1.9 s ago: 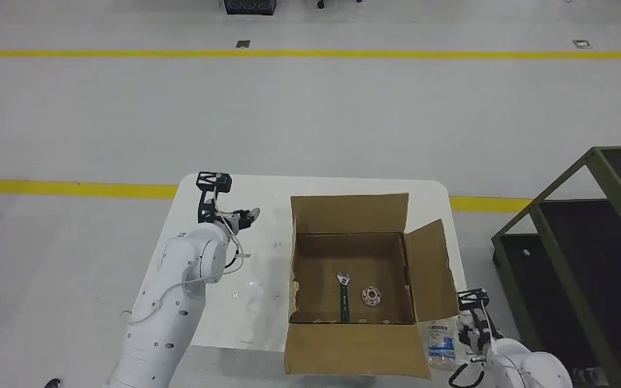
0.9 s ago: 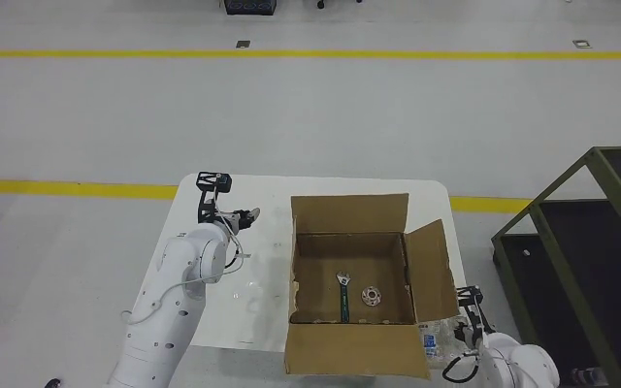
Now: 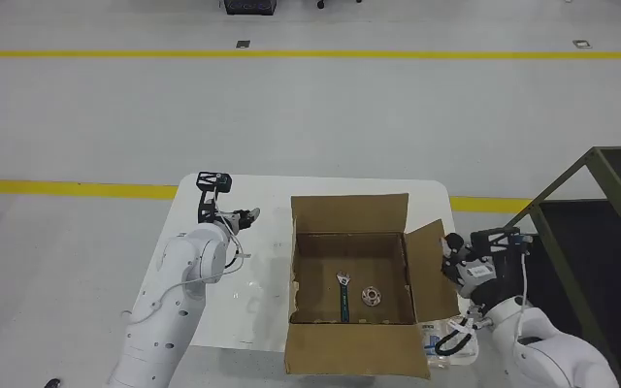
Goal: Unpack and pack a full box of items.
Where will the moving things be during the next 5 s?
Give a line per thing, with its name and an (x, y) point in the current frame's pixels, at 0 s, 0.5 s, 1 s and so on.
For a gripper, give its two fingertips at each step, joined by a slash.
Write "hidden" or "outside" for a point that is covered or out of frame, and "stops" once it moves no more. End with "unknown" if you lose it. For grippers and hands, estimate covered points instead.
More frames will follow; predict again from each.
green-handled adjustable wrench: (344, 297) (344, 297) (344, 297) (344, 297) hidden hidden hidden hidden (338, 277) (355, 259) (346, 273)
robot's right gripper: (434, 239)/(445, 238) (341, 279)/(363, 273) (326, 286)/(368, 275) (320, 290)/(366, 277) (325, 291)/(353, 284) (330, 292)/(352, 287) (330, 294)/(350, 289) (338, 290)/(339, 289) (335, 278)/(337, 278) (357, 245)/(358, 244) (361, 247)/(361, 246)

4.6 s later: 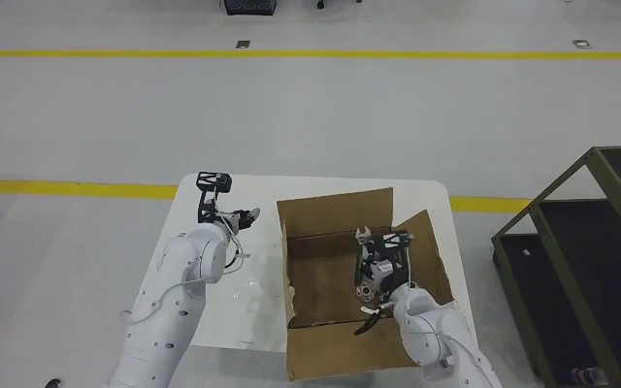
open cardboard box: (350, 280) (350, 280) (350, 280) (350, 280) (350, 280) (350, 280) (350, 280) (350, 279) (334, 277) (310, 275) (310, 275)
green-handled adjustable wrench: (361, 255) (343, 277) (343, 277) (343, 277) (343, 277) (343, 277) (343, 277) (344, 277) (335, 274) (320, 271) (320, 271)
round metal flange: (365, 292) (365, 292) (365, 292) (365, 292) (365, 292) (365, 292) (365, 292) (366, 293) (354, 293) (335, 293) (335, 293)
robot's left gripper: (208, 207)/(261, 212) (209, 207)/(261, 212) (209, 207)/(261, 212) (208, 207)/(261, 212) (208, 207)/(261, 212) (245, 214)/(292, 217) (262, 238)/(307, 256) (265, 251)/(300, 266) (265, 242)/(267, 242) (240, 221)/(264, 228) (226, 197)/(276, 212)
robot's right gripper: (361, 246)/(362, 246) (361, 247)/(361, 246) (399, 210)/(400, 210) (492, 221)/(493, 221) (451, 244)/(476, 261) (436, 241)/(465, 258) (437, 243)/(465, 260) (436, 243)/(464, 261) (431, 242)/(459, 260) (426, 239)/(454, 256) (386, 251)/(419, 258)

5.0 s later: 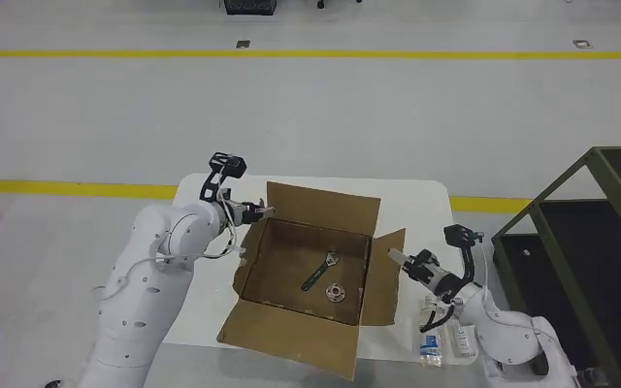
open cardboard box: (310, 275) (310, 275) (304, 278) (300, 272) (299, 270) (298, 269) (297, 268) (296, 266) (294, 265) stops
green-handled adjustable wrench: (320, 271) (320, 271) (310, 270) (308, 270) (307, 268) (307, 266) (307, 264) (306, 262) (306, 260) stops
round metal flange: (335, 293) (335, 293) (329, 285) (326, 287) (326, 286) (326, 284) (326, 282) (326, 281) stops
clear plastic bottle with blue label: (431, 333) (431, 333) (431, 333) (431, 333) (432, 331) (433, 329) (434, 327) (436, 325) (437, 322) stops
robot's left gripper: (226, 197)/(276, 212) (238, 193)/(287, 209) (238, 193)/(287, 209) (251, 196)/(298, 215) (276, 211)/(317, 238) (276, 211)/(317, 238) (276, 211)/(317, 238) (276, 211)/(317, 238) (285, 236)/(325, 264) (291, 245)/(330, 271) (291, 245)/(330, 271)
robot's right gripper: (386, 251)/(419, 258) (367, 262)/(394, 267) (375, 252)/(376, 252) (378, 237)/(412, 245) (419, 223)/(468, 224) (442, 221)/(442, 221) (442, 221)/(442, 221) (442, 221)/(442, 221) (436, 220)/(448, 220) (438, 220)/(446, 220) (442, 221)/(442, 221)

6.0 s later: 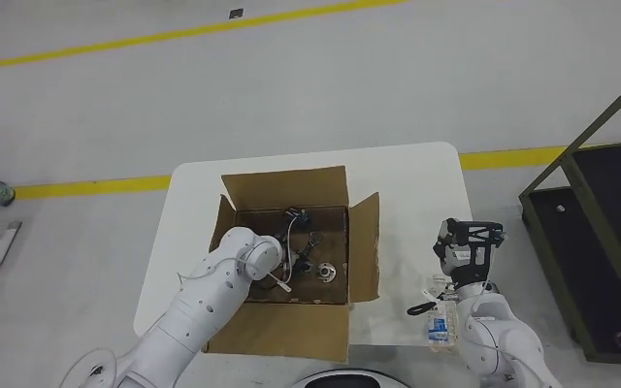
open cardboard box: (290, 260) (290, 259) (291, 258) (295, 255) (298, 250) stops
round metal flange: (326, 273) (326, 272) (326, 271) (330, 268) (332, 264) stops
robot's left gripper: (279, 246)/(318, 270) (290, 256)/(307, 267) (289, 257)/(306, 267) (295, 257)/(309, 265) (301, 249)/(318, 256) (299, 245)/(318, 251) (297, 241)/(317, 248) (293, 249)/(312, 255) (293, 252)/(311, 259) (301, 254)/(304, 255) (306, 252)/(309, 254)

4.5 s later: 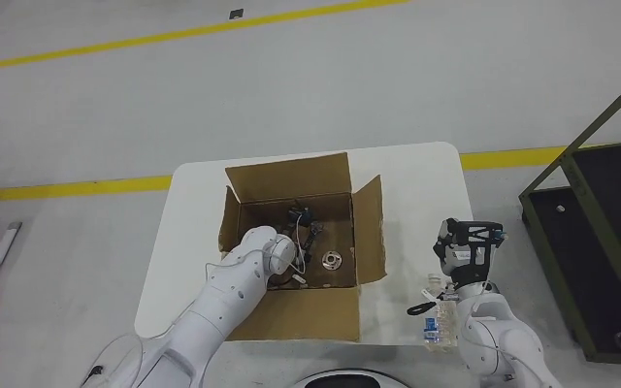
green-handled adjustable wrench: (310, 242) (307, 247) (305, 252) (303, 255) (303, 255) (303, 255) (303, 253) (306, 245) (306, 238) (303, 236) (301, 238)
robot's left gripper: (301, 254)/(304, 255) (306, 252)/(309, 254) (292, 264)/(299, 267) (278, 249)/(319, 268) (291, 254)/(309, 262) (294, 255)/(307, 261) (299, 258)/(302, 259) (303, 247)/(306, 249) (305, 242)/(309, 244) (298, 240)/(302, 242) (297, 241)/(301, 242)
robot's right gripper: (442, 221)/(442, 221) (442, 221)/(442, 221) (442, 221)/(442, 221) (442, 221)/(442, 221) (442, 221)/(442, 221) (442, 221)/(442, 221) (442, 221)/(442, 221) (441, 220)/(443, 221) (416, 213)/(442, 212) (380, 227)/(380, 227) (355, 245)/(373, 242)

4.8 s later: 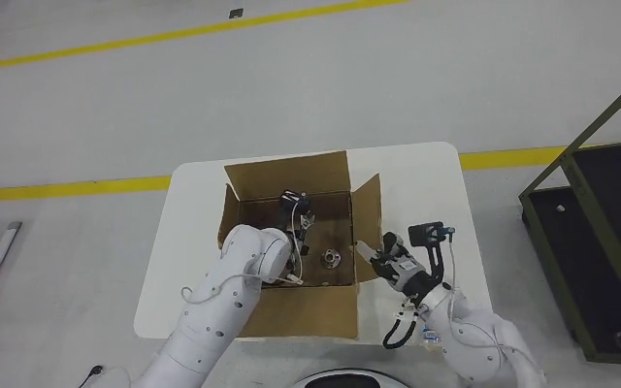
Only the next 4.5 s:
open cardboard box: (297, 244) (291, 246) (299, 239) (311, 231) (325, 222) stops
green-handled adjustable wrench: (301, 238) (301, 238) (302, 232) (306, 209) (304, 187) (293, 176) (280, 167) (275, 163) (243, 154) (202, 175)
round metal flange: (331, 258) (326, 256) (332, 254) (340, 249) (351, 241) stops
robot's left gripper: (297, 241)/(301, 242) (297, 241)/(301, 242) (299, 238)/(303, 240) (306, 211)/(311, 213) (303, 195)/(308, 197) (284, 189)/(288, 191) (280, 176)/(285, 177) (277, 172)/(281, 174) (240, 158)/(245, 160) (189, 183)/(195, 185)
robot's right gripper: (353, 246)/(384, 239) (363, 243)/(365, 243) (375, 235)/(375, 235) (389, 229)/(389, 229) (406, 222)/(407, 222) (405, 221)/(406, 221) (403, 221)/(403, 221) (402, 221)/(403, 221) (400, 218)/(400, 218) (400, 215)/(401, 215)

